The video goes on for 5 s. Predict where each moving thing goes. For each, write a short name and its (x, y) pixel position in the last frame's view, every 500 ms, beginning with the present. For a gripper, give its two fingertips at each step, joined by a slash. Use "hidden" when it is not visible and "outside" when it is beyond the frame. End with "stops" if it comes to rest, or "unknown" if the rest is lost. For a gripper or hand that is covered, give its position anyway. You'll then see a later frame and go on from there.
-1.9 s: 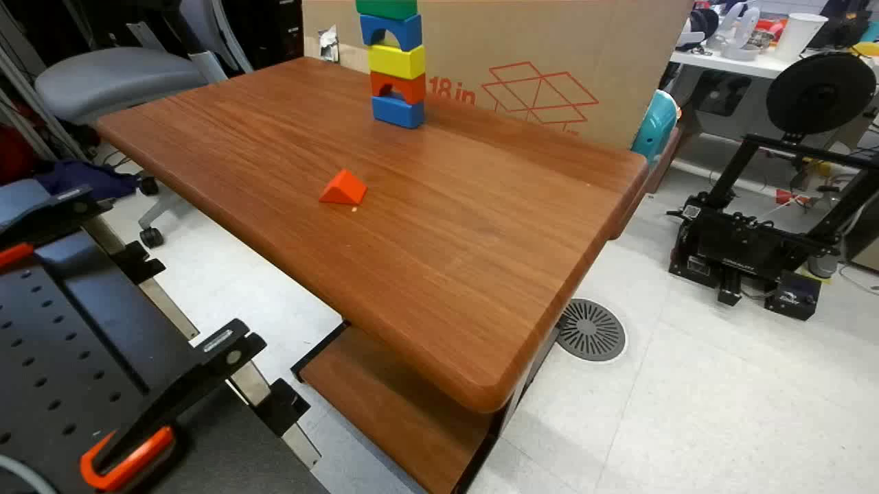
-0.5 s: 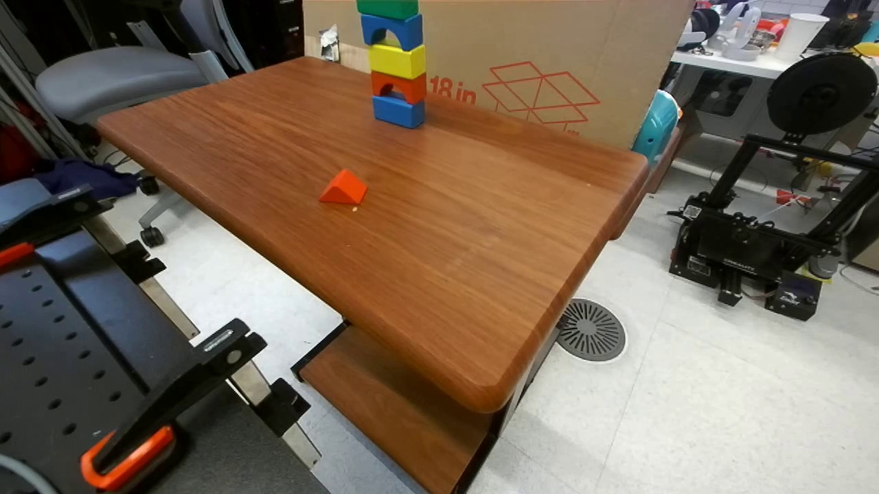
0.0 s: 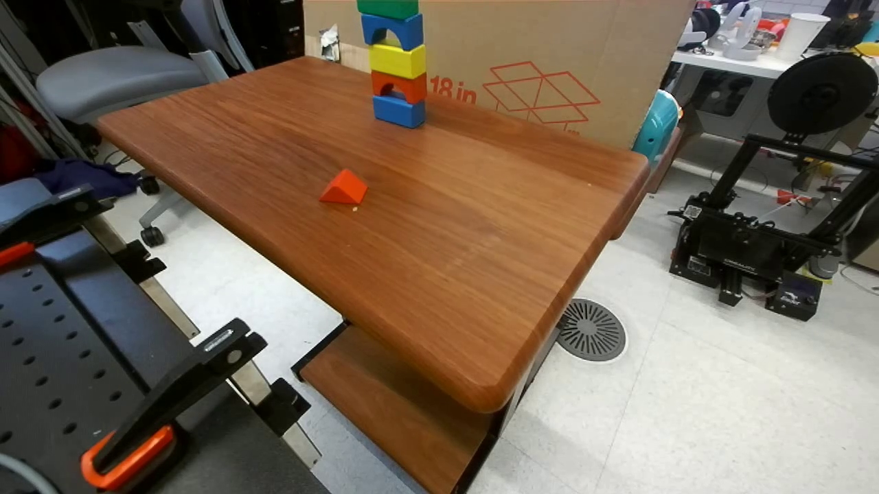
orange triangular block: (343, 188) (343, 188) (343, 188) (343, 188) (343, 188) (350, 184) (325, 170) (340, 39) hidden hidden hidden
gripper: outside (207, 113)/(255, 49) (275, 166)/(326, 103) (296, 221)/(348, 158) (318, 219)/(363, 161) (334, 207)/(359, 174) (318, 189)/(333, 171) (311, 70)/(325, 54) outside outside outside

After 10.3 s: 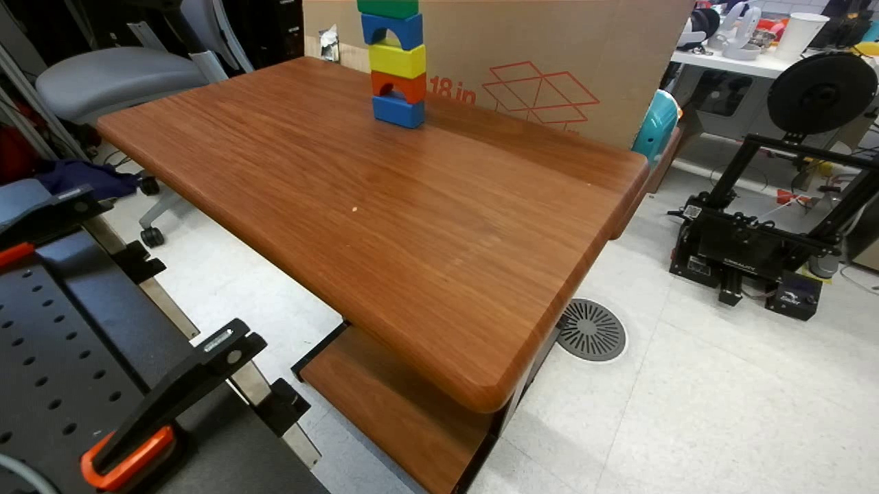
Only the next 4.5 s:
orange triangular block: hidden hidden hidden hidden hidden (473, 161) (472, 179) stops
gripper: outside outside outside outside (496, 51)/(481, 38) (485, 178)/(478, 162) (482, 193)/(475, 177) (489, 146)/(472, 117) outside outside

